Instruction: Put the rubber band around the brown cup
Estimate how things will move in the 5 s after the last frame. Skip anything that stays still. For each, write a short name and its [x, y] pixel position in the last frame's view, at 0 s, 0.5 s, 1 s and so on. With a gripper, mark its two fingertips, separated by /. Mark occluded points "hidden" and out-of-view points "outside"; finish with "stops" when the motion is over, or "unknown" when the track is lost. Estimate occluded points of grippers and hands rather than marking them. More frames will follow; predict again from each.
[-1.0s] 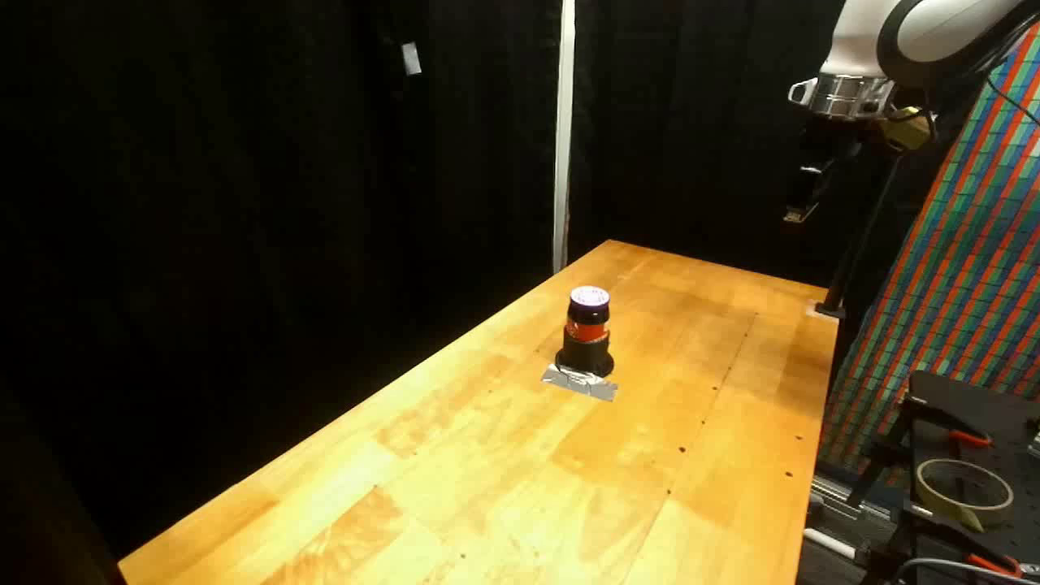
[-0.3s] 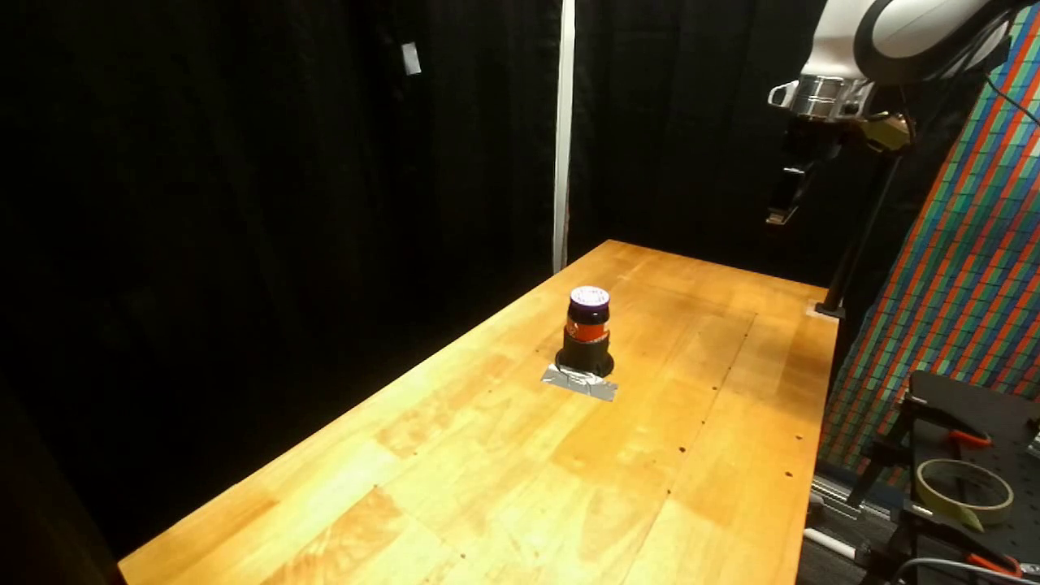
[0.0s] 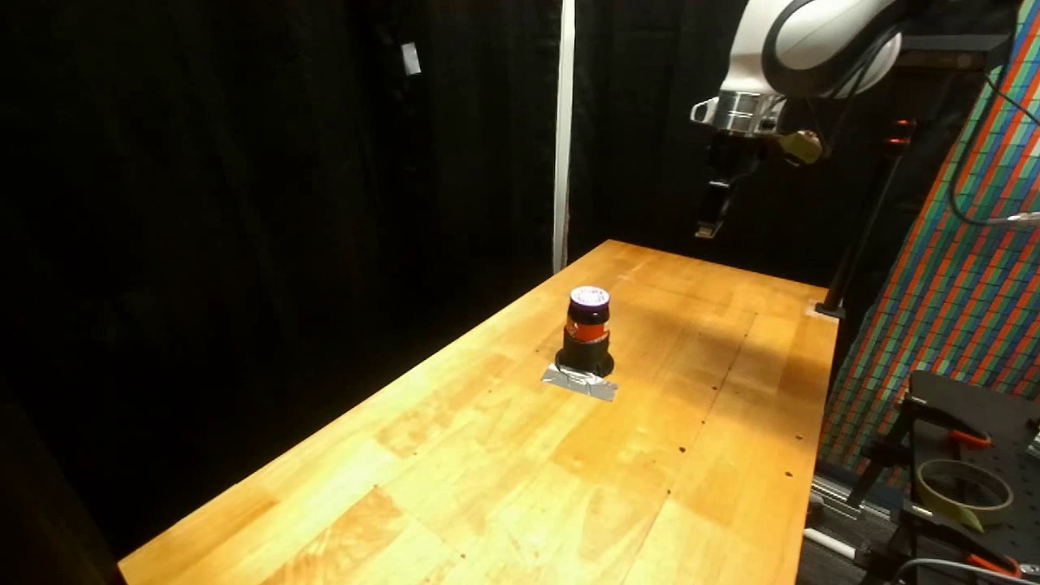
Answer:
thin white rubber band: [709, 229] [628, 271] [588, 282] [567, 290] [571, 299] [584, 305] [592, 309] [595, 312] [602, 318] [606, 313] [600, 309]
gripper: [710, 235]/[701, 249] [634, 269]/[625, 283] [597, 279]/[584, 290] [579, 291]/[561, 302] [585, 297]/[567, 313] [598, 301]/[583, 320] [611, 301]/[601, 324] [613, 296]/[605, 325] [637, 310]/[631, 343] [638, 317]/[634, 334] [632, 291]/[630, 296]

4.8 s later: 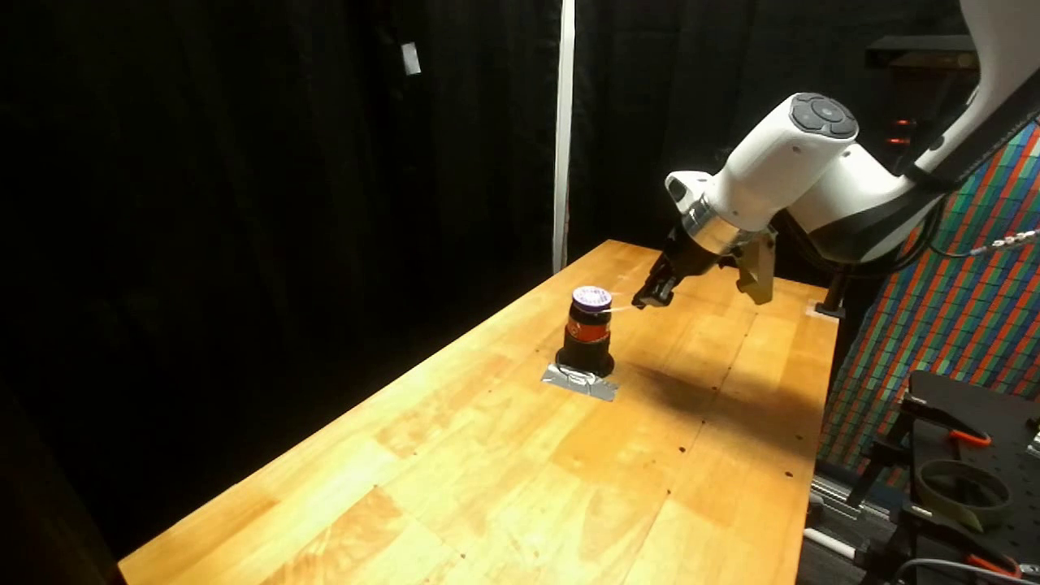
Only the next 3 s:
gripper: [637, 302]/[636, 307] [620, 299]/[618, 305] [613, 310]/[609, 317] [631, 317]/[626, 322] [639, 305]/[633, 310] [636, 264]/[611, 290] [660, 232]/[625, 264]

